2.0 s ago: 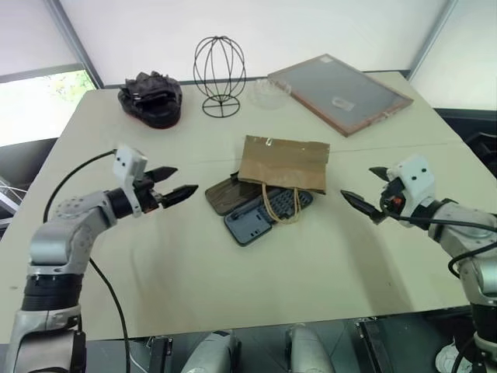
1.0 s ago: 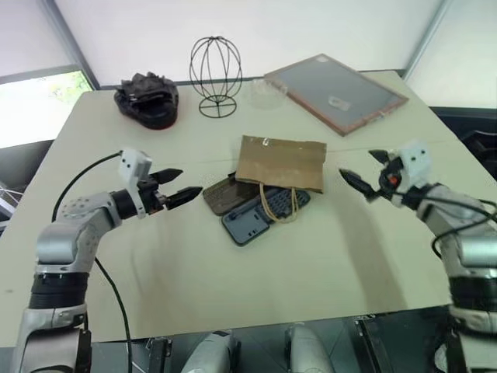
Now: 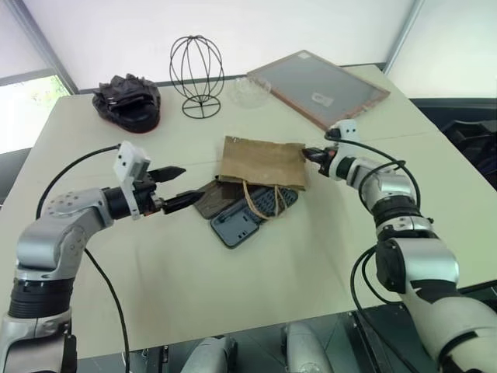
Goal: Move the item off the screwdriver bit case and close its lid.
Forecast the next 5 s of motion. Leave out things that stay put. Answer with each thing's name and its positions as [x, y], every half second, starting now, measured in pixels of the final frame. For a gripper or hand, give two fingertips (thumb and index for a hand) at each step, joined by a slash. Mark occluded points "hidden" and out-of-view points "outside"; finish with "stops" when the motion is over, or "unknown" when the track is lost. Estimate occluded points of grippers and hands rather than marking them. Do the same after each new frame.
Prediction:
brown paper bag: [263, 164] [271, 151] [305, 150] [341, 153] [353, 156] [354, 156] [354, 156] [352, 156] [346, 152] [346, 152] [350, 152]
left gripper: [186, 169]/[205, 193] [182, 170]/[202, 191] [189, 171]/[207, 193] [195, 172]/[212, 195] [199, 179]/[217, 202] [203, 187]/[221, 211] [204, 185]/[223, 211] stops
right gripper: [304, 149]/[302, 152] [311, 120]/[308, 123] [351, 115]/[347, 117] [396, 113]/[388, 114] [369, 134]/[363, 135] [378, 139]/[374, 149] [379, 146]/[374, 156] [380, 155]/[377, 158] [382, 141]/[376, 151] [384, 171]/[363, 185] [365, 175]/[345, 188]

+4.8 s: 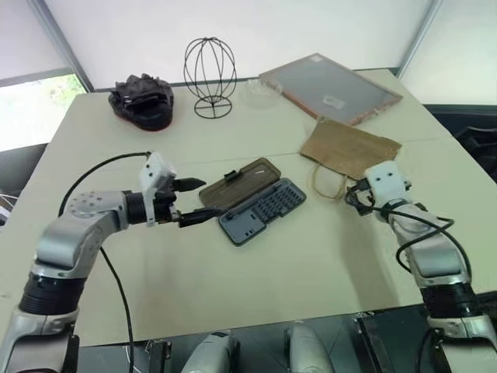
brown paper bag: [350, 152] [350, 152] [401, 154] [443, 167] [447, 178] [449, 182] stops
screwdriver bit case: [253, 202] [255, 202] [254, 203] [253, 203] [254, 203] [257, 202] [259, 202] [256, 200] [258, 228] [258, 236] [258, 236]
left gripper: [207, 183]/[224, 211] [208, 184]/[223, 212] [209, 185]/[223, 213] [214, 185]/[229, 214] [215, 180]/[231, 207] [208, 167]/[225, 189] [207, 166]/[223, 187] [218, 178]/[222, 184] [229, 193]/[230, 196] [233, 190]/[232, 205] [229, 211]/[228, 222]
right gripper: [371, 177]/[346, 195] [356, 171]/[345, 178] [398, 166]/[393, 169] [448, 174]/[426, 180] [444, 172]/[406, 182] [394, 152]/[361, 167] [333, 151]/[307, 170] [327, 161]/[301, 179] [351, 199]/[330, 221] [350, 211]/[331, 235] [336, 182]/[316, 204]

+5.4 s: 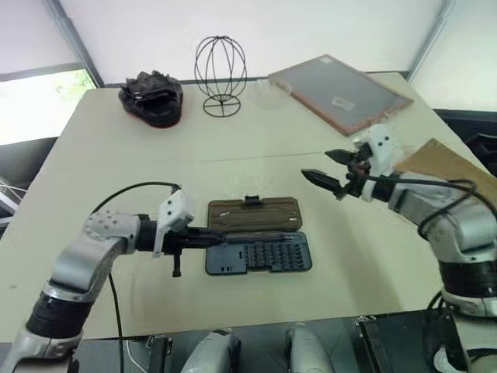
brown paper bag: [450, 184] [450, 184] [445, 183] [437, 184] [437, 184] [440, 183] [440, 183] [441, 183] [448, 186] [454, 189] [450, 187]
screwdriver bit case: [258, 236] [257, 237] [253, 237] [249, 238] [247, 235] [246, 230] [245, 227] [246, 226] [252, 230] [258, 242] [254, 241]
left gripper: [224, 235]/[224, 239] [223, 254]/[223, 258] [227, 257]/[227, 260] [228, 259]/[228, 262] [230, 258]/[230, 261] [227, 180]/[228, 183] [220, 181]/[220, 185] [216, 201]/[218, 204] [230, 192]/[238, 195] [250, 191]/[249, 194] [254, 197]/[253, 200]
right gripper: [324, 152]/[301, 171] [293, 167]/[275, 186] [279, 188]/[273, 198] [272, 198]/[271, 202] [275, 190]/[275, 194] [276, 185]/[275, 189] [275, 179]/[274, 191] [285, 172]/[279, 193] [316, 175]/[296, 203] [277, 234]/[269, 262] [255, 263]/[254, 270]
human hand: outside outside outside outside outside [492, 124]/[484, 132] [488, 127]/[481, 134] [486, 131]/[481, 138] [494, 140]/[489, 146] [493, 136]/[488, 142] [484, 129]/[478, 136]

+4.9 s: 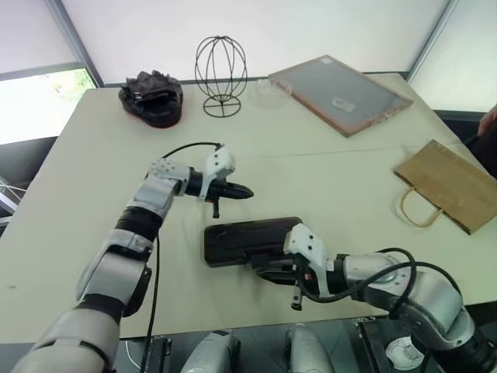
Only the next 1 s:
left gripper: [254, 193]/[253, 196] [253, 212]/[252, 215] [248, 218]/[246, 221]
right gripper: [256, 264]/[256, 273] [248, 257]/[248, 261] [246, 258]/[247, 262]
human hand: [485, 129]/[479, 136] [481, 128]/[474, 136] [472, 129]/[465, 137]

